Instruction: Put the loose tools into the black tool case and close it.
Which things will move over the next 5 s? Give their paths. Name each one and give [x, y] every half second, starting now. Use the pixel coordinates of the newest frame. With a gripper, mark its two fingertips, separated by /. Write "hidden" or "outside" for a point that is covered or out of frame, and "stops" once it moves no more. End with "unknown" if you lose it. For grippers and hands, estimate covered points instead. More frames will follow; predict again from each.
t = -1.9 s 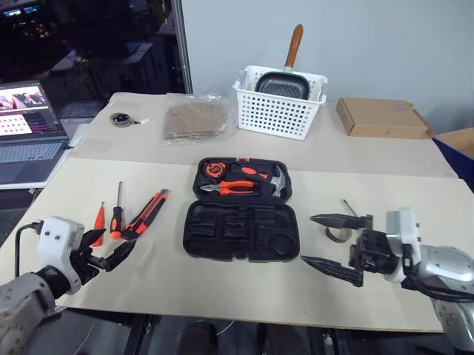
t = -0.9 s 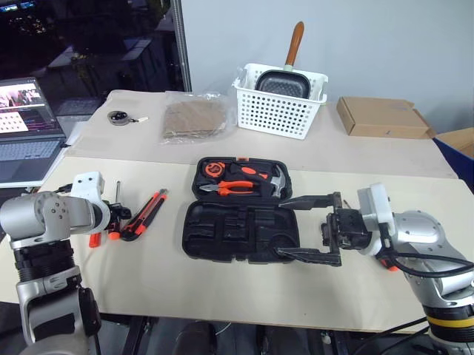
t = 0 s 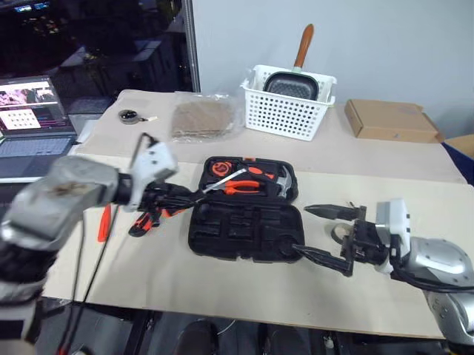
black and orange screwdriver: [203, 192] [222, 203] [231, 209] stops
black and orange screwdriver: [377, 238] [375, 236] [374, 235] [374, 235] [378, 237] [371, 235] [373, 236] [375, 236] [376, 237] [353, 221] [273, 217]
red tester screwdriver: [105, 221] [102, 222] [101, 223] hidden [104, 223] [102, 226] hidden hidden hidden [98, 227] [101, 225]
left gripper: [199, 194]/[203, 199] [216, 202]/[218, 207] [224, 208]/[225, 213] [213, 205]/[212, 214] [236, 197]/[234, 206] [234, 203]/[233, 207] [239, 205]/[240, 226] [243, 207]/[247, 244] [246, 208]/[253, 253] [233, 209]/[245, 252] [175, 230]/[189, 269]
right gripper: [304, 209]/[292, 246] [327, 216]/[311, 252] [343, 217]/[325, 251] [341, 209]/[324, 245] [337, 205]/[319, 239] [339, 208]/[321, 241] [352, 219]/[351, 244] [365, 231]/[381, 247] [373, 244]/[389, 249] [353, 226]/[361, 234] [284, 215]/[283, 225]

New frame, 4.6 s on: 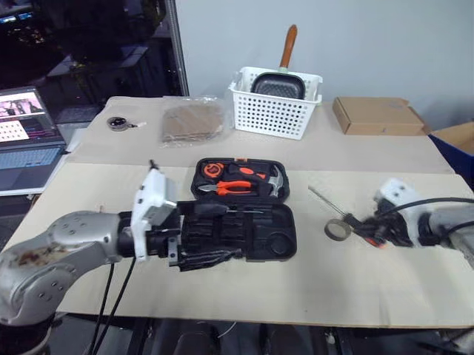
black and orange screwdriver: [347, 217] [255, 217] [254, 219] stops
orange and black utility knife: hidden [150, 214] [145, 216] [141, 218] [141, 218] [143, 217] [144, 217] [143, 217] [142, 217] [141, 217] [146, 216]
left gripper: [230, 209]/[242, 252] [161, 235]/[176, 274] [157, 237]/[175, 276] [159, 237]/[177, 276] [160, 238]/[177, 276] [157, 235]/[176, 272] [156, 234]/[174, 269] [143, 228]/[161, 250] [130, 223]/[148, 230] [93, 218]/[110, 217] [96, 231]/[102, 234]
right gripper: [348, 221]/[354, 230] [268, 213]/[265, 223] [269, 215]/[266, 225] [262, 213]/[259, 225] [249, 204]/[248, 224] [247, 211]/[246, 222] [245, 217]/[245, 220] [254, 210]/[253, 228] [263, 202]/[261, 235] [268, 202]/[267, 242] [268, 202]/[267, 245]

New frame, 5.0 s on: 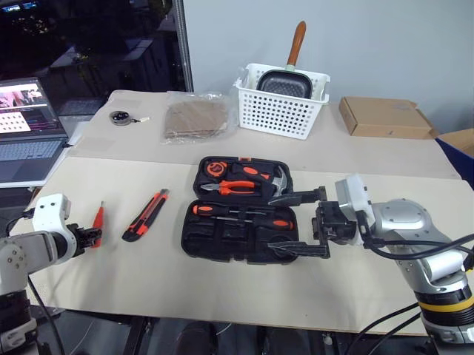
red tester screwdriver: [98, 226] [167, 186] [219, 223] [218, 224] stops
left gripper: [96, 231]/[102, 234] [158, 193]/[161, 199] [205, 218]/[204, 227] [204, 219]/[203, 227] [203, 219]/[202, 227] [204, 217]/[203, 227] [208, 213]/[206, 225] [211, 209]/[210, 224] [214, 204]/[213, 216] [212, 207]/[210, 216] [210, 210]/[208, 215]
right gripper: [268, 202]/[267, 245] [280, 209]/[276, 251] [301, 216]/[294, 256] stops

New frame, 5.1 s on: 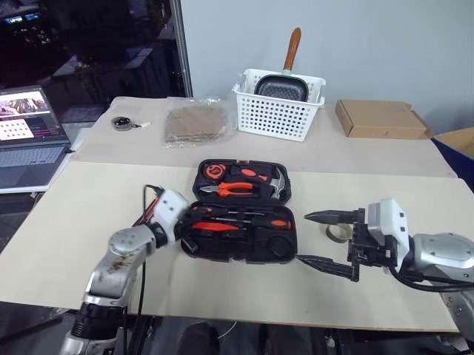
orange and black utility knife: [147, 217] [147, 217] [152, 213] [184, 209] [227, 244] [227, 246] [227, 247] [227, 249] stops
left gripper: [210, 211]/[207, 215] [131, 195]/[150, 200] [145, 219]/[160, 224] [173, 212]/[181, 223] [207, 242]/[210, 254] [208, 236]/[212, 252] [219, 231]/[222, 247] [236, 237]/[236, 240] [226, 238]/[226, 241] [224, 212]/[231, 243] [228, 213]/[238, 256]
right gripper: [304, 217]/[295, 257] [292, 214]/[284, 253] [292, 219]/[284, 258] [301, 220]/[292, 258] [319, 227]/[309, 265] [330, 230]/[320, 269] [329, 226]/[321, 265] [326, 222]/[317, 259] [327, 218]/[314, 253] [346, 222]/[332, 246] [338, 232]/[330, 246]

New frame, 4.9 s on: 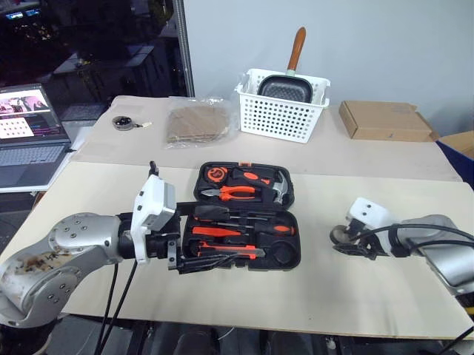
roll of tape: [342, 236] [326, 231] [283, 248] [287, 248] [271, 241] [269, 241] [271, 238] [276, 241] [281, 249] [281, 253] [281, 256]
left gripper: [230, 212]/[238, 255] [224, 214]/[236, 258] [178, 229]/[189, 277] [171, 224]/[187, 269] [156, 172]/[183, 186] [187, 212]/[199, 246] [194, 236]/[197, 283] [195, 238]/[199, 284] [194, 236]/[200, 281] [190, 226]/[200, 267] [184, 192]/[197, 219]
right gripper: [342, 232]/[333, 247] [323, 233]/[318, 240] [282, 251]/[276, 260] [286, 248]/[284, 264] [273, 209]/[264, 232] [276, 237]/[276, 254] [271, 242]/[272, 253] [279, 244]/[276, 255] [284, 249]/[283, 261] [277, 247]/[278, 264] [266, 220]/[268, 235]

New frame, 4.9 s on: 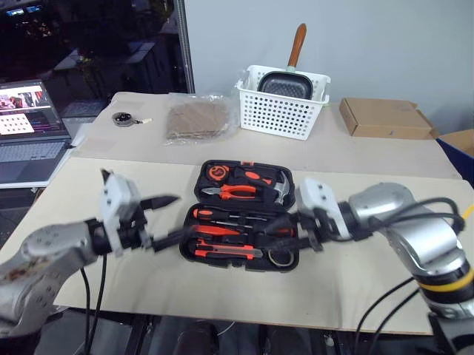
black tool case: [241, 216] [238, 216] [239, 214] [234, 191] [236, 204] [238, 217] [236, 218] [232, 203] [229, 188] [226, 188] [223, 188]
black and orange screwdriver: [229, 217] [225, 217] [227, 216] [221, 199] hidden hidden hidden hidden hidden hidden hidden
black and orange screwdriver: [253, 228] [250, 229] [252, 227] [245, 209] hidden hidden hidden hidden hidden hidden hidden
red tester screwdriver: [218, 231] [215, 234] [216, 231] [212, 214] hidden hidden hidden hidden hidden hidden hidden
orange and black utility knife: [224, 251] [221, 254] [222, 251] [218, 231] hidden hidden hidden hidden hidden hidden hidden
roll of tape: [281, 256] [280, 257] [280, 255] [272, 234] hidden hidden hidden hidden hidden hidden hidden
left gripper: [180, 197]/[196, 229] [199, 172]/[199, 177] [203, 175]/[203, 180] [195, 156]/[195, 164] [180, 171]/[186, 187] [165, 187]/[178, 209] [165, 222]/[172, 261] [176, 228]/[185, 274] [190, 197]/[208, 228] [199, 199]/[212, 227] [200, 200]/[212, 227]
right gripper: [261, 229]/[263, 247] [288, 183]/[288, 189] [289, 181]/[289, 187] [284, 164]/[284, 170] [303, 194]/[301, 203] [321, 224]/[318, 236] [289, 258]/[289, 261] [266, 226]/[264, 230] [270, 199]/[260, 211] [252, 196]/[244, 215] [245, 197]/[236, 217]

